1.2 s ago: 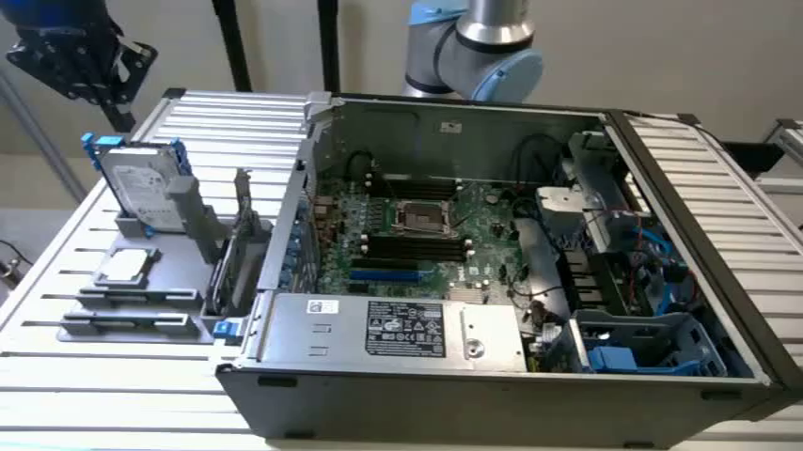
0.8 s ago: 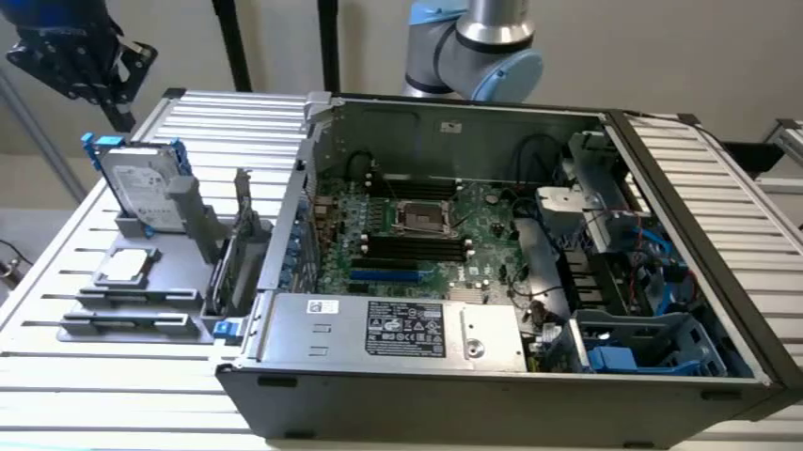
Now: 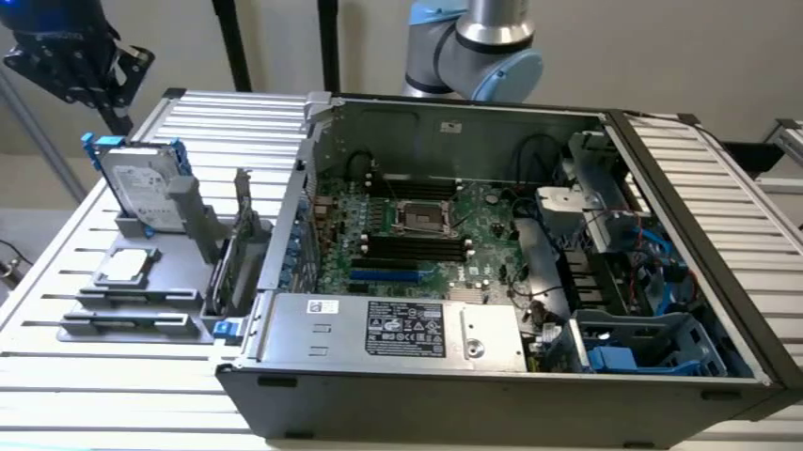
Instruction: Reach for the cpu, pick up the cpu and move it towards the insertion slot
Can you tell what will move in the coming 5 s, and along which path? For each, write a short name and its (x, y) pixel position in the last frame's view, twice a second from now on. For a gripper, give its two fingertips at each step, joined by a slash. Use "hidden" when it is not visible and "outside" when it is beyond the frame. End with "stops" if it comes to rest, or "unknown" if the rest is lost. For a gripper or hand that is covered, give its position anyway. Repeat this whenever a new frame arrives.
black two-finger gripper: (118, 134)/(127, 133) (106, 140)/(115, 139) (94, 147)/(102, 145) (81, 153)/(90, 152) (71, 157)/(81, 156) (62, 159)/(77, 158) (53, 161)/(73, 160) (45, 162)/(69, 162) (36, 164)/(65, 164) (29, 164)/(73, 165) (21, 164)/(81, 165)

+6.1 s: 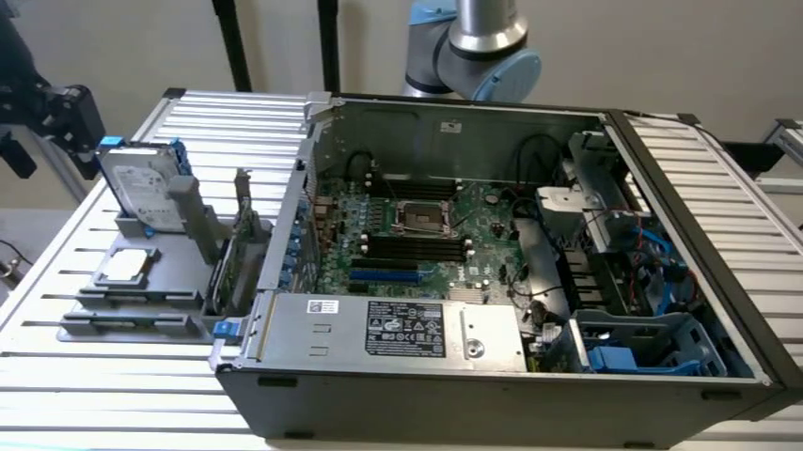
black two-finger gripper: (26, 175)/(90, 177) (32, 182)/(95, 183) (37, 188)/(99, 189) (41, 194)/(102, 195) (46, 200)/(105, 201) (50, 207)/(109, 207) (55, 214)/(114, 215) (60, 220)/(119, 222) (65, 227)/(123, 228) (70, 232)/(127, 234) (74, 238)/(130, 239)

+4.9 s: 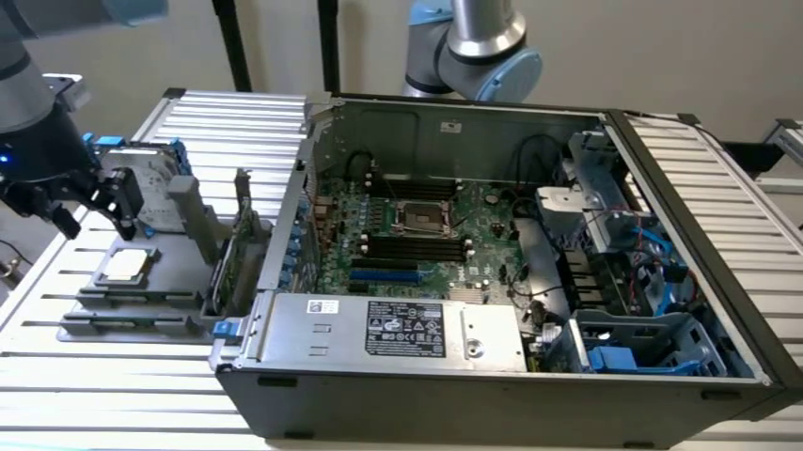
black two-finger gripper: (73, 237)/(129, 238) (77, 242)/(132, 243) (81, 247)/(135, 248) (84, 251)/(138, 253) (88, 256)/(141, 258) (92, 260)/(144, 262) (95, 263)/(147, 264) stops

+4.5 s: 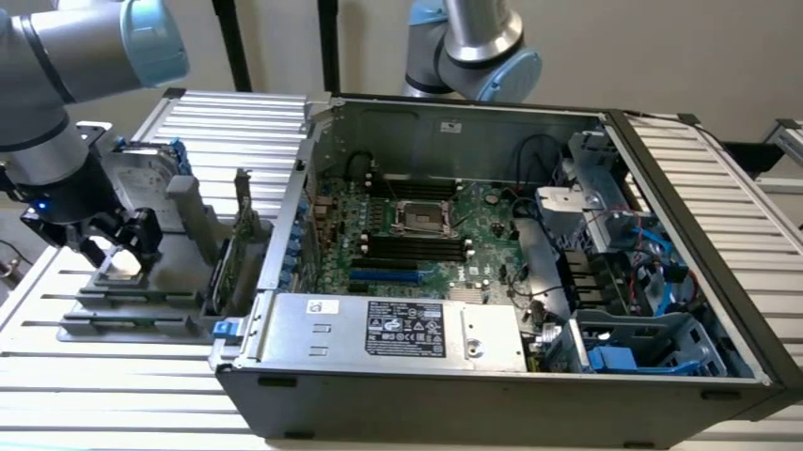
square silver CPU: (125, 264) (125, 264) (125, 264) (125, 264) (125, 264) (126, 264) (126, 264) (126, 264) (125, 262) (118, 253) (110, 242)
black two-finger gripper: (99, 267)/(149, 268) (100, 267)/(150, 268) (100, 267)/(150, 269) (101, 268)/(150, 269) (101, 268)/(150, 269) (103, 268)/(150, 269) (105, 268)/(149, 269) (107, 268)/(148, 269) (108, 266)/(146, 268) (102, 257)/(140, 259) (93, 247)/(133, 248)

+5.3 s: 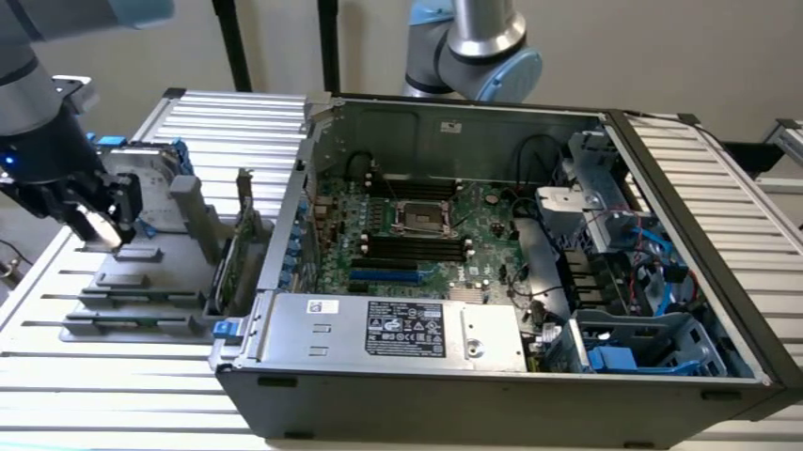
square silver CPU: (104, 236) (97, 223) (94, 210) (98, 195) (101, 181) (114, 170) (131, 160) (149, 150) (167, 140) (190, 139) (214, 137)
black two-finger gripper: (88, 241)/(128, 242) (78, 228)/(120, 229) (74, 215)/(117, 216) (77, 200)/(122, 201) (79, 185)/(127, 186) (91, 173)/(140, 175) (108, 162)/(159, 165) (126, 152)/(177, 155) (143, 142)/(196, 145) (166, 140)/(218, 144) (190, 139)/(240, 142)

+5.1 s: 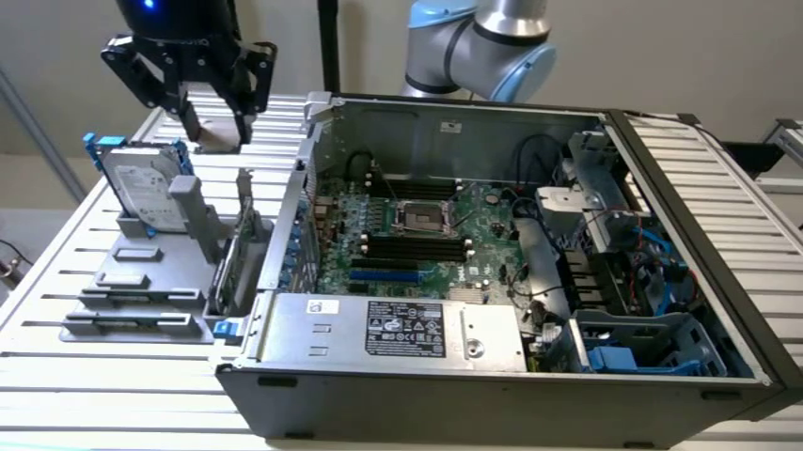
square silver CPU: (218, 137) (241, 136) (264, 136) (287, 135) (310, 134) (332, 134) (354, 134) (372, 131) (391, 129) (408, 127) (420, 127)
black two-finger gripper: (194, 139)/(245, 142) (217, 139)/(268, 142) (240, 139)/(290, 142) (263, 139)/(313, 142) (285, 139)/(336, 142) (308, 139)/(358, 142) (330, 139)/(379, 141) (349, 137)/(397, 139) (368, 134)/(415, 137) (385, 133)/(431, 135) (398, 132)/(443, 134)

